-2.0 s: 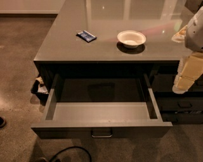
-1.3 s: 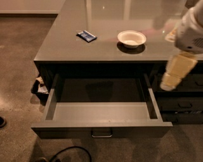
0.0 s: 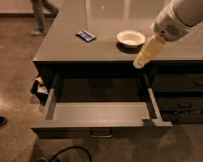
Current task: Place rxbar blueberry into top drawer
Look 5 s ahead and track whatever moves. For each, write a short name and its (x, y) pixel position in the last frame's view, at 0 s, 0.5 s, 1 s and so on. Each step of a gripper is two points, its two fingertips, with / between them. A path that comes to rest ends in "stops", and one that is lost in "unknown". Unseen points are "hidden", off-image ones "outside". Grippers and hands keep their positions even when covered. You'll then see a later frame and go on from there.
robot gripper: (137, 65)/(151, 27) (123, 46)/(142, 14) (108, 39)/(131, 10) (99, 37)/(122, 10) (91, 33)/(115, 11) (83, 30)/(107, 12) (77, 28)/(101, 15) (76, 29)/(100, 18) (75, 31)/(99, 21) (72, 34)/(96, 25) (71, 36)/(95, 27)

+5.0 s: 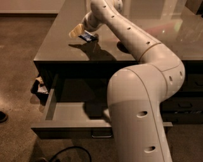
blue rxbar snack bar: (87, 36) (87, 36) (85, 37) (83, 37) (82, 36) (83, 34) (85, 35) (90, 45) (95, 59) (90, 80) (86, 98)
robot gripper: (71, 36)/(95, 27) (71, 38)/(94, 29) (75, 38)/(90, 32) (78, 38)/(85, 34) (78, 37)/(84, 33) (78, 35)/(84, 31) (80, 37)/(86, 32) (86, 48)/(91, 40) (91, 63)/(95, 53) (87, 84)/(92, 75) (82, 101)/(87, 93)

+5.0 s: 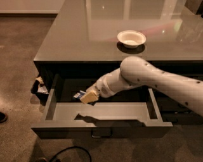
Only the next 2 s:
blue rxbar snack bar: (86, 98) (86, 98) (87, 96) (88, 95) (90, 98)
robot gripper: (82, 101)/(87, 93) (81, 101)/(86, 94) (82, 97)/(87, 92) (81, 95)/(90, 89) (78, 96)/(97, 87)

